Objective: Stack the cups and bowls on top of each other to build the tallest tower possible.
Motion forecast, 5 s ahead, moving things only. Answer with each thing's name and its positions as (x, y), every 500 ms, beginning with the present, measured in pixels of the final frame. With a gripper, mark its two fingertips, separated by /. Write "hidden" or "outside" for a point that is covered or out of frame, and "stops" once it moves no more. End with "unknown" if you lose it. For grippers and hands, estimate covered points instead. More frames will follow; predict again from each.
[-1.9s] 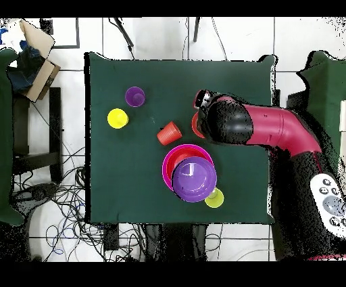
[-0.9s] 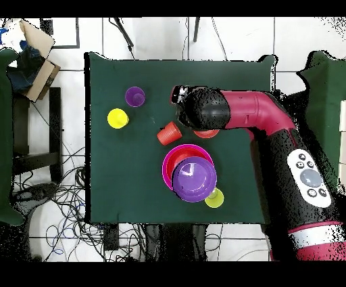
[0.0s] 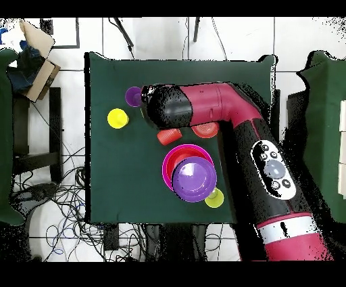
gripper: (157, 90)/(169, 92) (156, 93)/(168, 94) (156, 97)/(168, 99) (161, 103)/(172, 105) (164, 107)/(174, 109) (163, 107)/(174, 108) (170, 101)/(180, 103) (182, 97)/(192, 98) (183, 101)/(192, 103) (178, 107)/(187, 108) (178, 110)/(188, 111)

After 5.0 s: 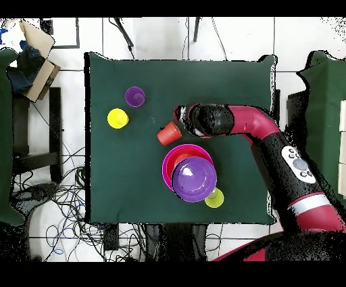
red cup: (169, 133) (169, 133) (170, 134) (171, 139) (172, 141) (169, 143) (168, 144) (168, 144) (167, 146) (162, 150) (163, 152)
gripper: (178, 110)/(188, 111) (177, 113)/(186, 114) (173, 121)/(183, 121) (171, 125)/(180, 124) (169, 127)/(179, 127) (170, 137)/(179, 135) (173, 139)/(183, 138) (173, 140)/(183, 138) (174, 141)/(184, 139) (169, 143)/(179, 141) (164, 149)/(174, 147)

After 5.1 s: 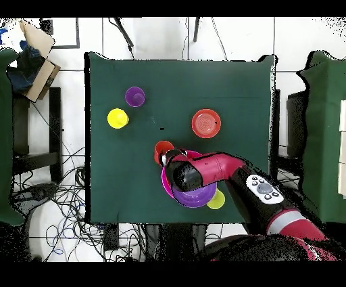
red cup: (164, 153) (163, 158) (158, 162) stops
pink bowl: (188, 176) (189, 184) (191, 187) (191, 187) (191, 185) (190, 181) stops
large red bowl: (188, 177) (190, 184) (191, 187) (192, 187) (191, 185) (191, 181) stops
purple bowl: (195, 185) (196, 192) (198, 195) (198, 195) (197, 191) (196, 185) stops
lime green cup: (215, 199) (220, 204) (228, 208) stops
gripper: (164, 151)/(174, 149) (166, 158)/(176, 157) (169, 160)/(179, 159) (171, 160)/(181, 159) (169, 156)/(179, 155) (158, 140)/(168, 138) (157, 133)/(167, 131) (163, 131)/(174, 130) (175, 139)/(186, 138) (171, 148)/(182, 147) (164, 154)/(175, 153)

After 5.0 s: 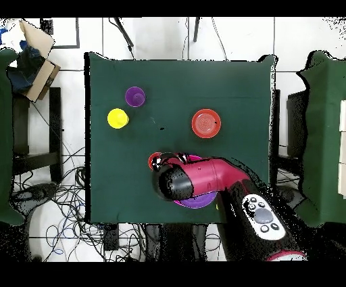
gripper: (164, 154)/(175, 153) (154, 159)/(165, 157) (151, 163)/(161, 161) (147, 165)/(157, 164) (144, 167)/(154, 166) (145, 167)/(156, 165) (156, 164)/(166, 164) (163, 161)/(174, 162) (158, 162)/(169, 162) (150, 165)/(161, 164) (151, 169)/(161, 168)

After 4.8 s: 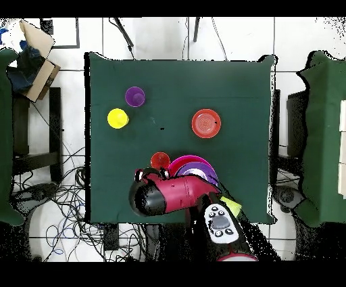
red cup: (160, 162) (160, 162) (160, 163) (162, 163) (167, 161) (168, 154) (158, 143) (144, 128) (137, 111) (129, 100) (123, 105)
gripper: (149, 168)/(160, 167) (151, 167)/(162, 167) (152, 165)/(162, 165) (151, 165)/(161, 165) (159, 158)/(159, 158) (161, 152)/(161, 152) (151, 139)/(151, 139) (138, 125)/(138, 125) (131, 107)/(131, 107) (124, 94)/(124, 94) (121, 103)/(121, 103)

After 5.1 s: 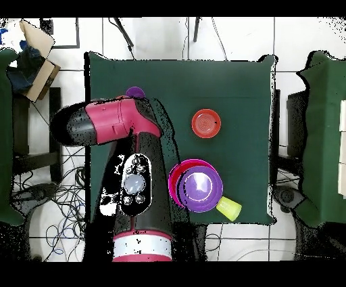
red cup: (122, 107) (124, 117) (123, 124) (122, 126) (122, 126) (118, 126) (113, 126) (112, 122) (111, 117) (111, 118) (109, 118)
yellow cup: hidden hidden (118, 118) (118, 118) (118, 118) (118, 118) (118, 118) (118, 115) (118, 110) stops
gripper: (122, 105)/(122, 105) (131, 112)/(131, 112) (127, 121)/(127, 121) (119, 124)/(119, 124) (119, 124)/(119, 124) (113, 124)/(113, 124) (108, 123)/(108, 123) (107, 117)/(107, 117) (106, 112)/(106, 112) stops

